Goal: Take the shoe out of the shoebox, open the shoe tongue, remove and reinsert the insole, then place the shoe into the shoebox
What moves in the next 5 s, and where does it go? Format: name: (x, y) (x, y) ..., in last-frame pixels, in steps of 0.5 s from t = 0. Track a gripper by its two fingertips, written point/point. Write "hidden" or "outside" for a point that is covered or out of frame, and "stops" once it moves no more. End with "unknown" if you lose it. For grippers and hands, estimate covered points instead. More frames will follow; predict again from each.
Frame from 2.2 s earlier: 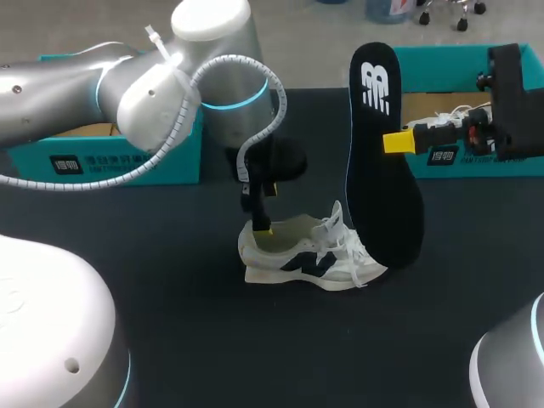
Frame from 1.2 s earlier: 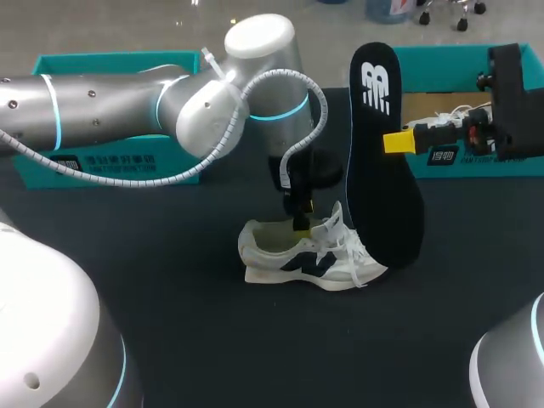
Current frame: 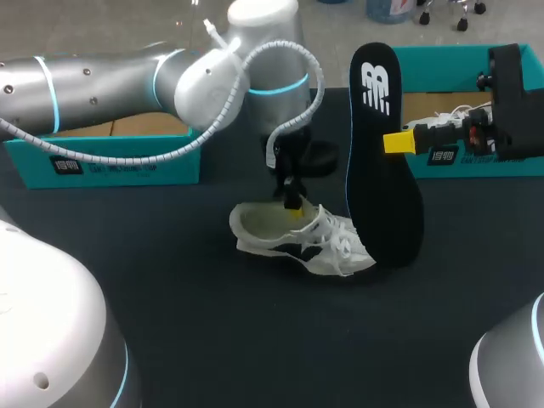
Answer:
white sneaker: (303, 238) (289, 225) (286, 225) (282, 222) (281, 222) (286, 231) (291, 239) stops
black and blue insole: (382, 160) (382, 160) (382, 160) (382, 160) (382, 160) (382, 160) (382, 160) (382, 160) (382, 160) (386, 154) (392, 143)
left gripper: (297, 218)/(300, 212) (272, 193)/(279, 190) (286, 193)/(294, 192) (287, 194)/(294, 197) (291, 195)/(297, 201) (298, 205)/(303, 211) (299, 208)/(312, 223) (297, 191)/(329, 210) (288, 165)/(333, 176) (280, 147)/(329, 148) (275, 135)/(326, 124)
right gripper: (383, 144)/(385, 146) (383, 144)/(385, 146) (383, 144)/(385, 146) (383, 144)/(385, 146) (383, 144)/(385, 146) (383, 144)/(385, 146) (383, 144)/(385, 146) (383, 144)/(385, 146) (383, 144)/(385, 146) (388, 137)/(390, 139) (395, 126)/(397, 128)

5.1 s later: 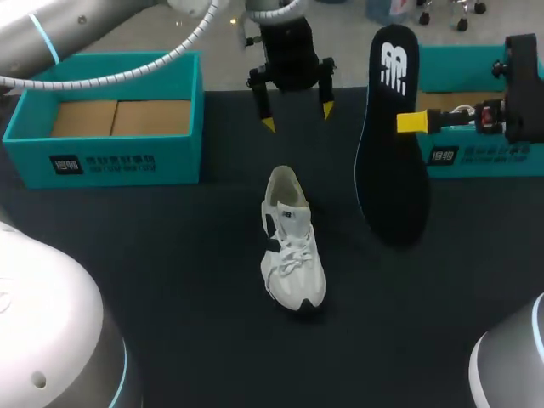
black and blue insole: (393, 141) (402, 96) (401, 74) (398, 54) (396, 34) (384, 23) (365, 18) (349, 15) (345, 16) (341, 18) (326, 25)
left gripper: (275, 133)/(326, 120) (283, 110)/(331, 80) (290, 91)/(329, 46) (294, 85)/(326, 36) (298, 83)/(321, 30) (307, 76)/(324, 23) (320, 65)/(331, 15) (330, 54)/(336, 11) (329, 45)/(333, 21) (329, 37)/(331, 32) (316, 39)/(318, 35)
right gripper: (397, 123)/(399, 126) (408, 76)/(410, 79) (405, 51)/(407, 54) (401, 33)/(403, 37) (398, 16)/(400, 20) (386, 8)/(388, 12) (367, 5)/(369, 10) (354, 2)/(355, 9) (360, 1)/(358, 18) (366, 0)/(361, 26) (381, 0)/(386, 58)

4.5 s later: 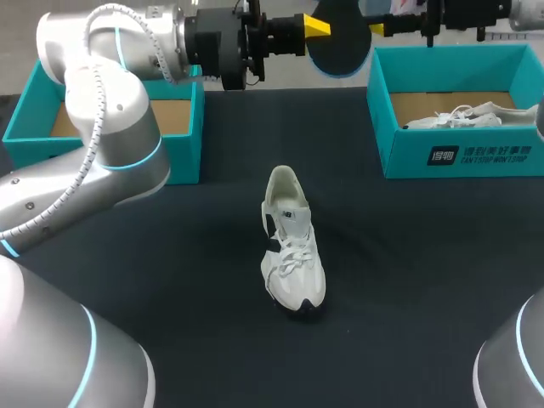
black and blue insole: (341, 18) (326, 25) (317, 33) (313, 41) (312, 43) (312, 48) (307, 60) (304, 57) (299, 62) (298, 71) (292, 83)
left gripper: (329, 37)/(331, 32) (316, 39)/(318, 35) (306, 44)/(308, 40) (301, 50)/(303, 46) (300, 51)/(302, 47) (301, 55)/(302, 47) (295, 57)/(296, 61) (291, 52)/(293, 56) (283, 48)/(285, 51) (283, 51)/(284, 52) (277, 55)/(279, 54)
right gripper: (366, 0)/(361, 26) (381, 0)/(386, 58) (385, 8)/(386, 67) (416, 17)/(411, 74) (413, 22)/(409, 76) stops

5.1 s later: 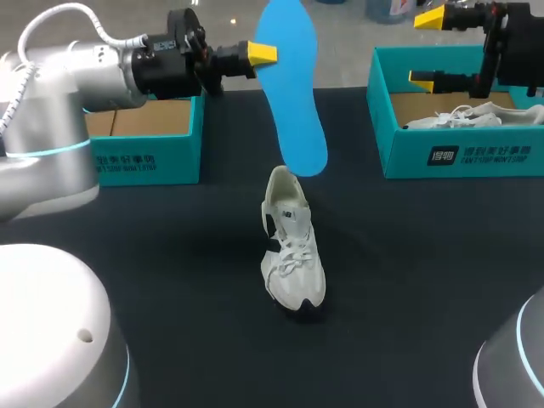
black and blue insole: (291, 85) (297, 89) (303, 93) (308, 97) (312, 99) (313, 100) (311, 101) (309, 103) (308, 104) (307, 104) (302, 103)
left gripper: (275, 56)/(277, 54) (283, 60)/(285, 58) (290, 65)/(292, 62) (297, 68)/(298, 65) (301, 70)/(303, 67) (302, 71)/(303, 68) (300, 71)/(302, 68) (298, 74)/(300, 71) (298, 74)/(299, 71) (297, 75)/(298, 71) (291, 73)/(293, 69)
right gripper: (413, 22)/(409, 76) (390, 16)/(403, 62) (366, 10)/(397, 48) (344, 13)/(391, 40) (323, 28)/(385, 41) (285, 43)/(354, 40) (271, 52)/(343, 43) (268, 54)/(339, 40) (282, 51)/(350, 52) (296, 49)/(362, 63) (307, 48)/(364, 76)

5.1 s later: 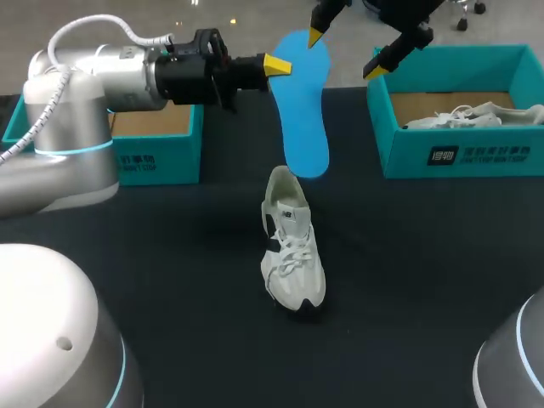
black and blue insole: (301, 102) (294, 103) (288, 105) (287, 100) (285, 95) (283, 89) (280, 81) (278, 70) (280, 63) (280, 58) (280, 53)
left gripper: (290, 72)/(292, 69) (282, 73)/(284, 70) (277, 75)/(279, 71) (276, 70)/(278, 67) (274, 65)/(276, 62) (272, 59)/(274, 57) (270, 56)/(272, 55) (267, 59)/(268, 60) (268, 59)/(269, 62) (267, 55)/(269, 61) (267, 55)/(268, 54)
right gripper: (309, 48)/(365, 78) (331, 37)/(371, 79) (344, 26)/(363, 73) (344, 36)/(353, 85) (345, 42)/(350, 92) (347, 47)/(351, 96) stops

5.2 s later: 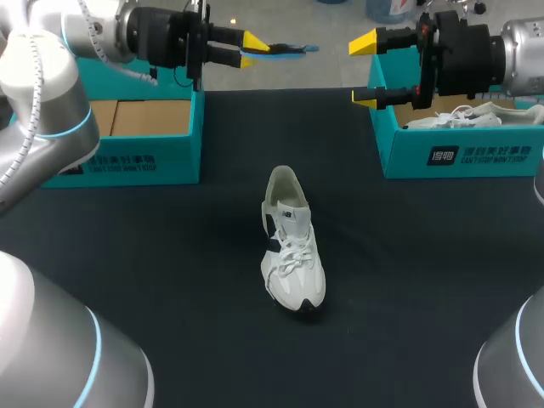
black and blue insole: (280, 52) (283, 61) (287, 67) (295, 66) (302, 64) (303, 65) (307, 67) (309, 65) (305, 51) (295, 43) (288, 52)
left gripper: (267, 57)/(269, 49) (271, 65)/(274, 60) (276, 73)/(278, 69) (284, 75)/(286, 72) (291, 74)/(293, 70) (292, 74)/(293, 70) (260, 98)/(263, 59) (206, 103)/(214, 65) (175, 117)/(189, 85) (165, 122)/(183, 93) (164, 122)/(183, 93)
right gripper: (348, 49)/(352, 98) (348, 49)/(352, 98) (342, 46)/(346, 94) (322, 45)/(329, 89) (307, 55)/(314, 82) (304, 65)/(306, 70) (307, 71)/(309, 75) (309, 70)/(311, 73) (306, 59)/(308, 63) (296, 54)/(298, 58) (289, 65)/(290, 68)

